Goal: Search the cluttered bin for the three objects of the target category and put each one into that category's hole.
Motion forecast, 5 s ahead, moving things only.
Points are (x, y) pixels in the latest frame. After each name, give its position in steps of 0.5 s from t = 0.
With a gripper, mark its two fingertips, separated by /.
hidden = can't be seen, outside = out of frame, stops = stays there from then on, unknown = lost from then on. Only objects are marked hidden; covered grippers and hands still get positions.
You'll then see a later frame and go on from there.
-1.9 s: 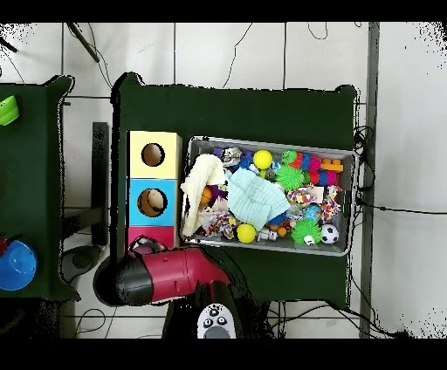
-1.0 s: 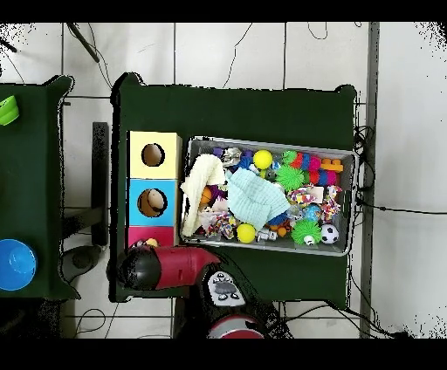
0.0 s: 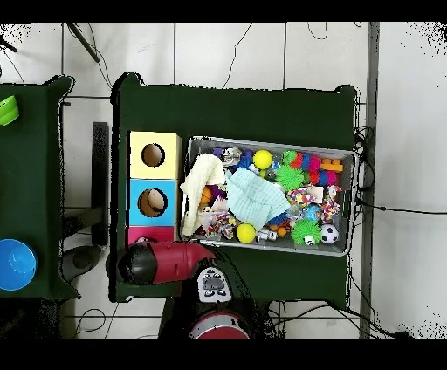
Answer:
gripper: (154, 248)/(157, 252) (154, 248)/(157, 252) (155, 248)/(157, 250) (156, 249)/(157, 250) (160, 254)/(160, 254) (157, 253)/(157, 253) (163, 256)/(163, 256) (166, 257)/(169, 260) (164, 254)/(175, 264) (166, 256)/(177, 267) (202, 236)/(214, 243)

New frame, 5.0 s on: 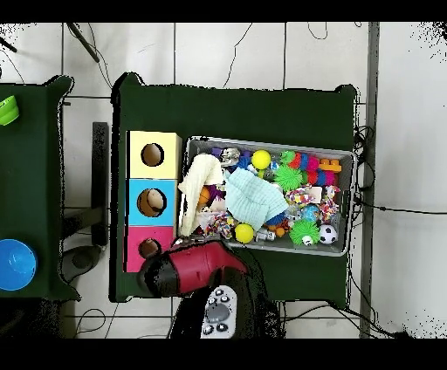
light blue cloth: (254, 198) (258, 194) (267, 189) (267, 188) (267, 188) (267, 188) (267, 189) (267, 189) (267, 188) stops
yellow ball: (244, 233) (247, 232) hidden hidden hidden (242, 228) (241, 228) (242, 224) (243, 220) stops
multicolored crinkle ball: (217, 223) (230, 214) (243, 205) (252, 203) (252, 204) (254, 207) (250, 211) (248, 210) (250, 208) (257, 206) (268, 207)
blue spiky ball: (275, 215) (278, 215) (287, 216) (288, 216) (288, 216) (288, 216) (288, 216) (288, 216) (288, 216) (292, 216) (298, 215)
gripper: (197, 241)/(209, 249) (224, 209)/(236, 215) (241, 197)/(253, 203) (250, 195)/(262, 200) (250, 196)/(262, 200) (250, 202)/(262, 206) (257, 219)/(269, 225) (247, 206)/(259, 210) (253, 203)/(265, 206) (262, 201)/(274, 204) (274, 202)/(286, 206)

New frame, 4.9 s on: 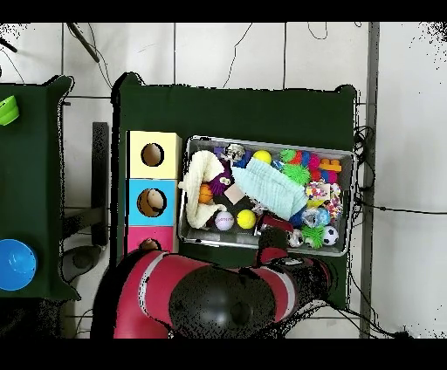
yellow ball: (246, 219) (243, 215) (243, 210) stops
multicolored crinkle ball: (266, 207) (286, 203) (291, 195) (292, 193) (290, 193) (278, 206) (273, 213) (273, 213) stops
blue spiky ball: (297, 216) (312, 213) (309, 211) (307, 211) stops
red-orange ball: hidden (309, 198) (333, 194) (337, 185) stops
gripper: (275, 202)/(287, 206) (295, 201)/(307, 205) (301, 204)/(314, 206) (299, 204)/(313, 206) (294, 206)/(308, 207) (278, 219)/(291, 218) (285, 228)/(300, 227) (297, 221)/(311, 222) (300, 209)/(313, 213) (295, 206)/(307, 210) (292, 207)/(305, 211)

